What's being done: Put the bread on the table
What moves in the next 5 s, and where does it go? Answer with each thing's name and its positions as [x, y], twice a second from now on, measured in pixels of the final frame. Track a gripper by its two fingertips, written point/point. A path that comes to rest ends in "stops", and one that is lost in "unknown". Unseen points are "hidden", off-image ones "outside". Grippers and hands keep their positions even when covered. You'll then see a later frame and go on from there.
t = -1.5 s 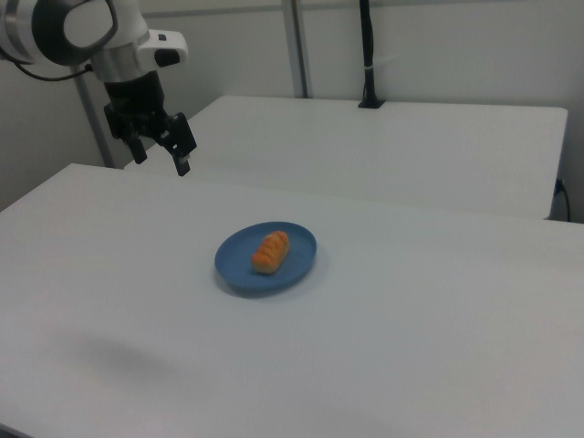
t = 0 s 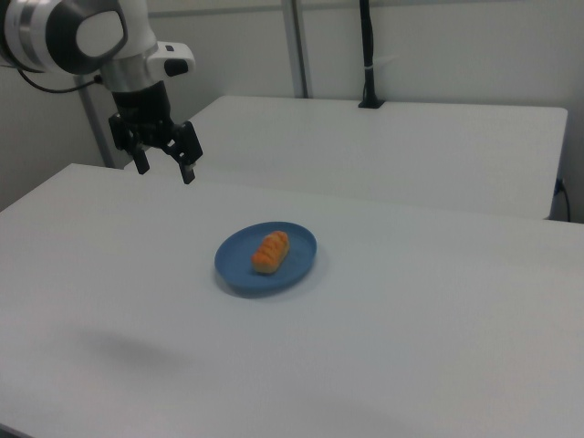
golden bread loaf: [270, 252] [270, 252] [270, 252] [270, 252] [270, 252] [270, 249] [270, 242] [262, 200] [277, 220] [292, 242] [308, 265]
gripper: [188, 180]/[147, 171] [210, 172]/[169, 165] [259, 178]/[219, 173] [279, 215]/[243, 209] [286, 245]/[250, 242] [283, 256]/[256, 255] [275, 248]/[266, 248] [269, 206]/[259, 205] [240, 181]/[229, 180] [230, 205]/[217, 203] [316, 270]/[300, 269]

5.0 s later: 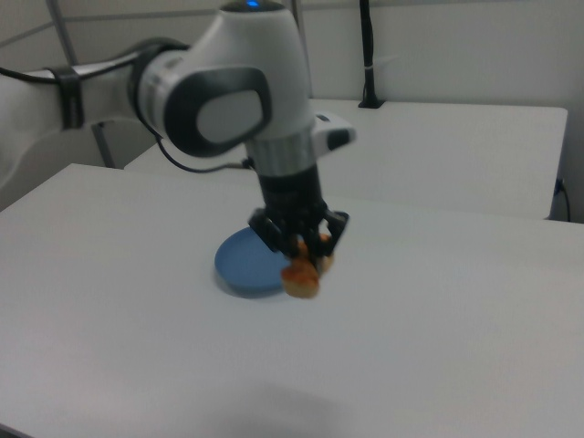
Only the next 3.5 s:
golden bread loaf: [308, 265] [345, 318] [382, 370] [417, 421] stops
gripper: [314, 269]/[299, 268] [402, 365]/[384, 363] [427, 420]/[406, 417] [441, 422]/[386, 414] [424, 384]/[365, 370] [317, 234]/[274, 217] [191, 173]/[153, 161] [185, 181]/[144, 173]

